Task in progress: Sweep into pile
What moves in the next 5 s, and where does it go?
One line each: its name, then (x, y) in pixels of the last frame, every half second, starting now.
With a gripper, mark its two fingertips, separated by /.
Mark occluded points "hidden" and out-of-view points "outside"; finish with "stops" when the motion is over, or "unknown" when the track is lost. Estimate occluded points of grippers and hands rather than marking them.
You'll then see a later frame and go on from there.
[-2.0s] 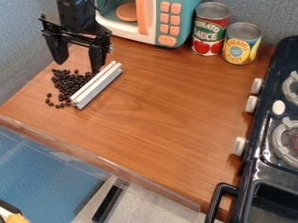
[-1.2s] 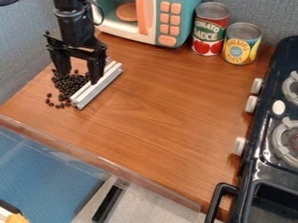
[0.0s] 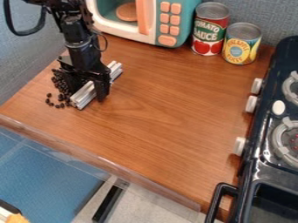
silver aluminum bar: (96, 85) (96, 85) (97, 85) (97, 85) (97, 85) (99, 80) (112, 61) (97, 50) (62, 53) (54, 71) (45, 89)
black robot gripper: (75, 92)/(101, 101) (78, 93)/(103, 103) (80, 91)/(106, 101) (83, 88)/(108, 97) (84, 88)/(104, 95) (88, 83)/(103, 89) (101, 64)/(116, 68) (89, 59)/(107, 58) (57, 65)/(76, 59) (48, 82)/(66, 75) (40, 100)/(57, 92)

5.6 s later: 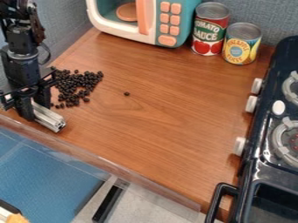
silver aluminum bar: (35, 111) (40, 112) (43, 107) (46, 100) (51, 93) (58, 86) (59, 84) stops
pile of dark coffee beans: (74, 87) (74, 87) (75, 87) (77, 86) (79, 85) (83, 84) stops
black robot gripper: (29, 121)/(45, 111) (35, 121)/(50, 112) (38, 115)/(54, 106) (42, 108)/(57, 99) (47, 102)/(62, 93) (52, 95)/(68, 88) (52, 91)/(70, 88) (50, 90)/(69, 89) (48, 88)/(68, 90) (46, 87)/(65, 91) (48, 86)/(65, 92)

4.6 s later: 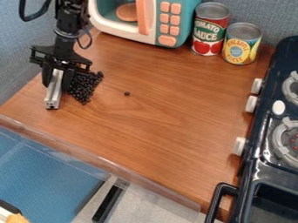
silver aluminum bar: (57, 81) (57, 80) (57, 69) (56, 59) (52, 55) (53, 58) (53, 60) (53, 58) (53, 61) (53, 64) (57, 68)
pile of dark coffee beans: (84, 84) (85, 84) (88, 84) (92, 84) stops
black robot gripper: (46, 87)/(65, 91) (47, 83)/(65, 90) (46, 71)/(64, 77) (45, 60)/(63, 65) (41, 56)/(59, 62) (43, 60)/(59, 67) (41, 62)/(57, 69) (41, 60)/(56, 68) (42, 63)/(57, 71) (42, 66)/(57, 74) (46, 69)/(61, 77)

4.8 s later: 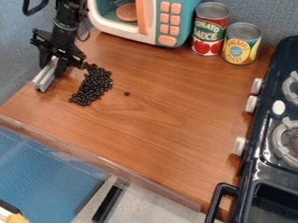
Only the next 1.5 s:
silver aluminum bar: (54, 67) (62, 69) (72, 70) (75, 70)
black robot gripper: (42, 68)/(58, 76) (51, 70)/(66, 79) (58, 66)/(75, 73) (50, 60)/(75, 68)

